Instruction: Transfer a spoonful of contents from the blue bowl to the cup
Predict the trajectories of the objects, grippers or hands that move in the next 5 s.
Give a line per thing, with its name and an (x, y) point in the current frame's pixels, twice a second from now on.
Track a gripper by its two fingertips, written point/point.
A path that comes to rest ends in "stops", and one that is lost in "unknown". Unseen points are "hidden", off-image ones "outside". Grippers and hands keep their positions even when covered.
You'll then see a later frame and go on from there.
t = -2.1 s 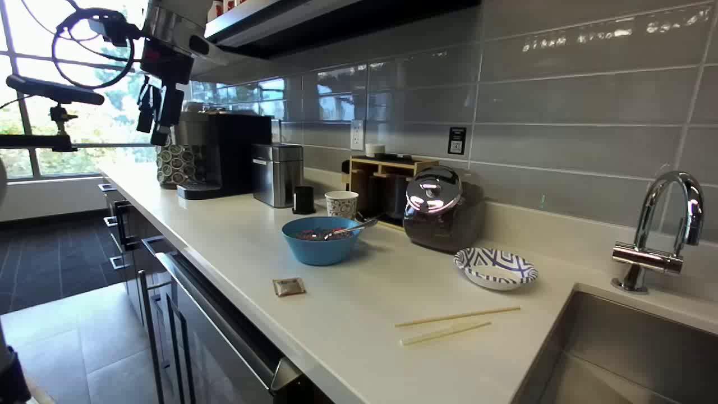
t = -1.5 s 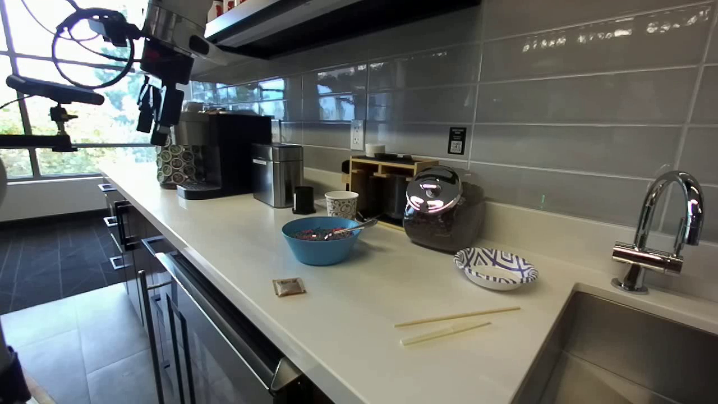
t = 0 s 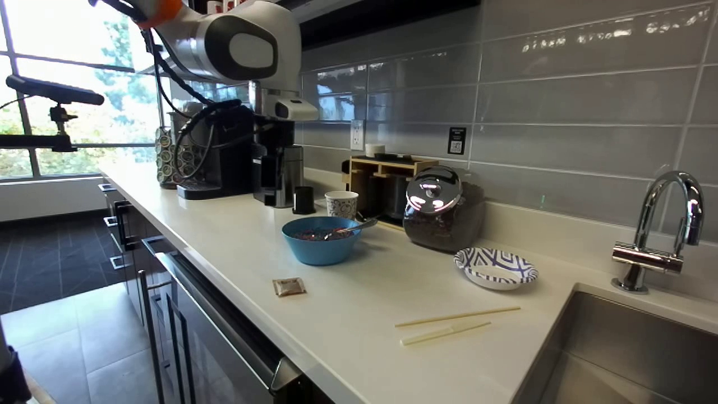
metal spoon: (343, 231) (343, 231) (343, 231) (343, 231) (343, 231) (343, 231) (342, 230) (341, 229) (341, 227) (342, 224) (344, 211)
gripper: (273, 205)/(278, 190) (294, 221)/(298, 204) (323, 220)/(324, 201) (334, 236)/(335, 219) (337, 238)/(338, 230) (337, 240)/(337, 232) (338, 238)/(338, 234) (338, 236)/(338, 234) (340, 233)/(340, 232) (344, 231)/(345, 229) (346, 217)/(347, 215)

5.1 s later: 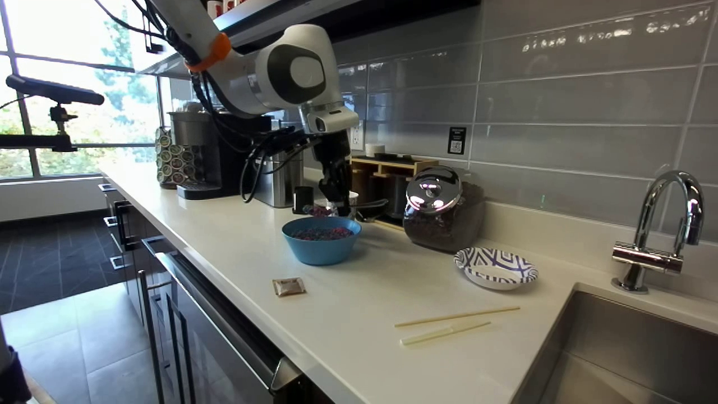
metal spoon: (344, 209) (348, 188) (355, 178) (361, 182) (365, 185) (366, 187) (367, 187) (366, 186) (364, 184) stops
gripper: (346, 214)/(347, 213) (348, 192)/(349, 191) (356, 181)/(357, 180) (362, 187)/(363, 187) (365, 191)/(366, 190) (368, 191)/(369, 190) (368, 193)/(369, 192) (368, 192)/(370, 190) (365, 190)/(367, 189) (367, 186)/(368, 185) (370, 181)/(371, 180)

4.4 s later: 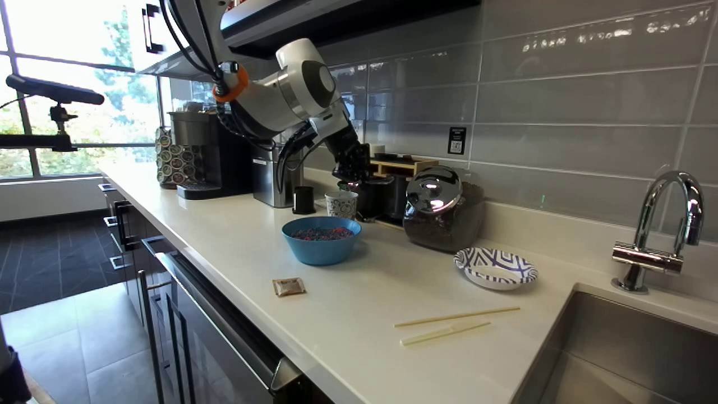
metal spoon: (363, 183) (363, 181) (362, 179) (361, 177) (360, 173) (361, 169) (358, 172) (343, 186) (339, 181) (342, 185) (345, 192)
gripper: (366, 187)/(367, 186) (370, 182)/(371, 181) (368, 181)/(369, 179) (367, 177)/(367, 176) (366, 175)/(367, 173) (364, 169)/(365, 167) (363, 172)/(363, 170) (346, 191)/(347, 189) (345, 182)/(346, 181) (345, 171)/(346, 170) (348, 194)/(350, 193)

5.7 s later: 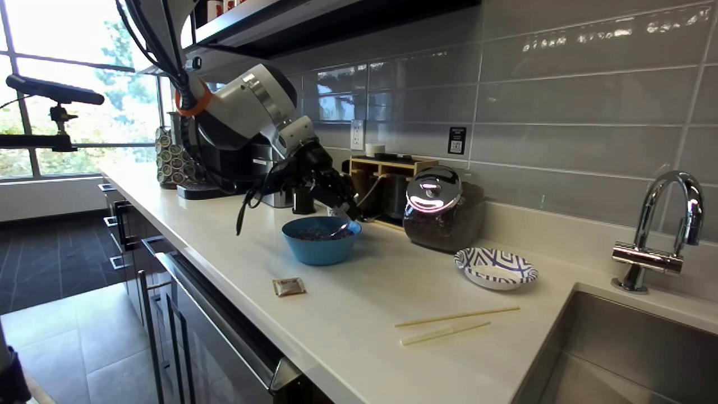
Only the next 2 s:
metal spoon: (352, 217) (350, 222) (348, 227) (346, 230) (344, 233)
gripper: (359, 215)/(361, 214) (359, 222)/(360, 222) (357, 225)/(358, 224) (351, 230)/(353, 230) (348, 233)/(349, 232)

